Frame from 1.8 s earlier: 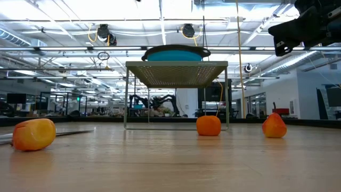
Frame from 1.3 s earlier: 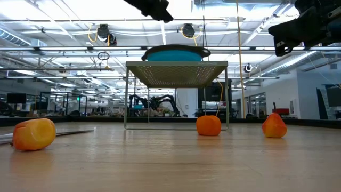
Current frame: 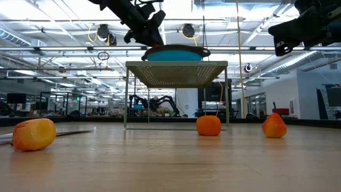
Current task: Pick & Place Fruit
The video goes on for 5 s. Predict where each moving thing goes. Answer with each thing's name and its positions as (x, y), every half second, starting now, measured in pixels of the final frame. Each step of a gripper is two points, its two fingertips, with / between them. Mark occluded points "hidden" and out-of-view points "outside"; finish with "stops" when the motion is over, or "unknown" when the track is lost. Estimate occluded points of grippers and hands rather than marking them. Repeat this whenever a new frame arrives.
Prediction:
robot's left gripper: (160, 46)/(164, 44) (160, 52)/(165, 50) (159, 52)/(165, 50) (156, 41)/(164, 38) (149, 8)/outside outside outside (113, 13)/outside (18, 45)/(70, 20) (34, 71)/(37, 46) (61, 61)/(14, 42)

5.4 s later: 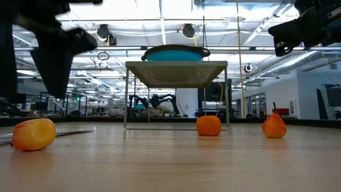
yellow-red peach: (34, 134) (34, 134) (34, 134) (35, 134) hidden hidden hidden hidden (172, 0) (169, 15) (165, 33)
robot's left gripper: (66, 99)/(22, 95) (59, 139)/(8, 151) (66, 138)/(16, 149) (52, 142)/(30, 146) (80, 90)/(66, 87) outside outside outside outside (172, 18)/(173, 21) (170, 35)/(171, 37)

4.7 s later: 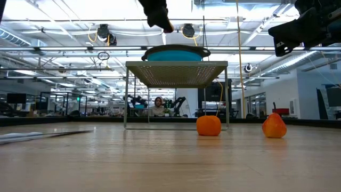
yellow-red peach: (166, 26) (164, 37) (169, 38) (175, 39) (178, 40) hidden hidden hidden hidden hidden hidden
robot's left gripper: (172, 27)/(173, 30) (170, 38)/(171, 40) (175, 38)/(177, 37) (178, 36)/(181, 34) (182, 45)/(185, 43) (178, 49)/(181, 48) (181, 51)/(184, 49) (180, 56)/(185, 55) (178, 51)/(185, 48) (171, 7)/outside outside

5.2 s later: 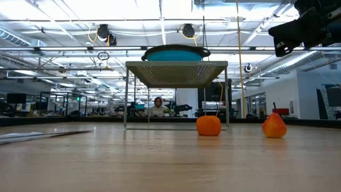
robot's left gripper: outside outside outside (236, 17)/(236, 17) (228, 68)/(228, 68) (217, 95)/(220, 92) (201, 104)/(222, 91) (195, 113)/(227, 95) (197, 134)/(228, 119) (200, 136)/(219, 128) (202, 135)/(218, 128)

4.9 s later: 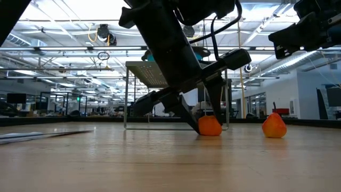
orange tangerine: (209, 125) (212, 115) hidden hidden hidden hidden hidden hidden (191, 0) (172, 12) (163, 35)
robot's left gripper: (202, 135)/(217, 128) (208, 121)/(224, 112) (223, 42)/(237, 27) outside outside outside outside outside outside (171, 5)/(178, 3) (160, 41)/(166, 39)

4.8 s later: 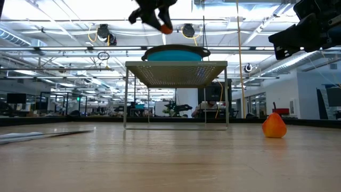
orange tangerine: (166, 29) (157, 44) (157, 44) (155, 45) hidden hidden hidden hidden hidden hidden hidden
robot's left gripper: (167, 28)/(173, 26) (158, 46)/(164, 43) (159, 47)/(165, 44) (155, 49)/(164, 45) (164, 43)/(174, 36) (175, 26)/(184, 15) outside outside outside outside outside

